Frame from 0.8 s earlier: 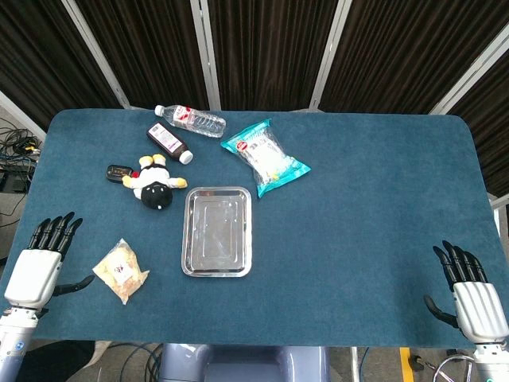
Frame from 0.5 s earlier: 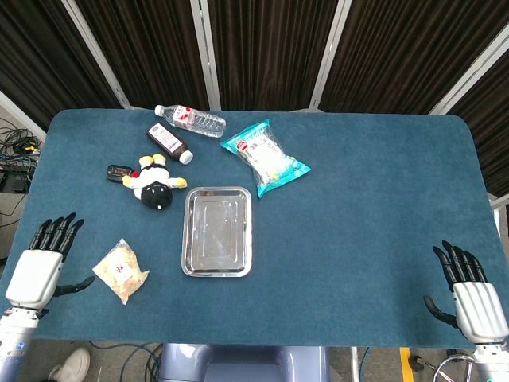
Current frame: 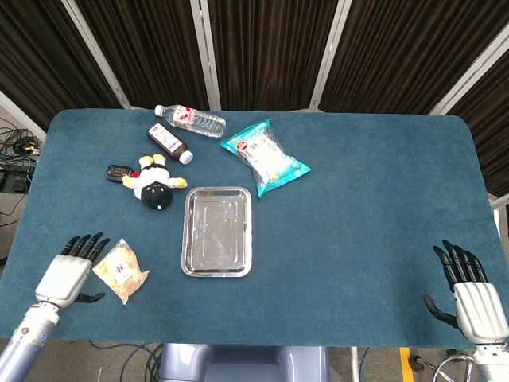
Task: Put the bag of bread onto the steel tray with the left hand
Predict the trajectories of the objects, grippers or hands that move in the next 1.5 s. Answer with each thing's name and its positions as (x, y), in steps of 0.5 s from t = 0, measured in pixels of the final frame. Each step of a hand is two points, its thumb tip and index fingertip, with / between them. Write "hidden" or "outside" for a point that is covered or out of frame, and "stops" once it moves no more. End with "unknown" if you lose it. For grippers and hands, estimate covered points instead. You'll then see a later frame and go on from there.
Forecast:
clear bag of bread: (120, 271) (121, 276) (140, 250) (198, 252)
left robot hand: (104, 294)/(109, 240) (119, 287)/(119, 253) (142, 260)/(137, 230) (185, 249)/(189, 200)

